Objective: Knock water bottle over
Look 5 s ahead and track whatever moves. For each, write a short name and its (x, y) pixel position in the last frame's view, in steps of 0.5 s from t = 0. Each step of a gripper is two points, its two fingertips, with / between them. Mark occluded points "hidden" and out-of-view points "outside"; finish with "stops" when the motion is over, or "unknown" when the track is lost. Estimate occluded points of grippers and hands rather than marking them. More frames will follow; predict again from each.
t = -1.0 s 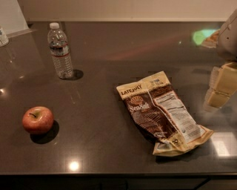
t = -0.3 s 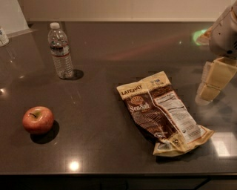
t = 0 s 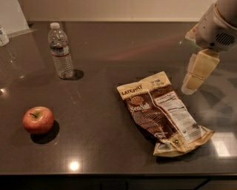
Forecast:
robot gripper: (187, 92)/(186, 37) (163, 77)/(166, 30) (137, 65)/(144, 23) (117, 62)/(127, 22) (97, 58)/(112, 21) (84, 57)/(99, 22) (72, 58)/(88, 23) (64, 59)/(81, 24) (56, 59)/(74, 25) (52, 57)/(67, 30) (51, 53)/(59, 41)

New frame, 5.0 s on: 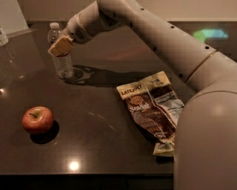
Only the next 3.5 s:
clear plastic water bottle: (60, 52) (63, 48) (75, 42) (91, 42) (109, 50) (113, 54) (115, 59) (117, 60)
robot gripper: (51, 53)/(59, 41) (54, 48)/(61, 39) (65, 42)/(72, 33) (81, 43)/(86, 33) (99, 52)/(103, 40) (104, 58)/(107, 46) (107, 64)/(108, 52) (110, 66)/(110, 54)

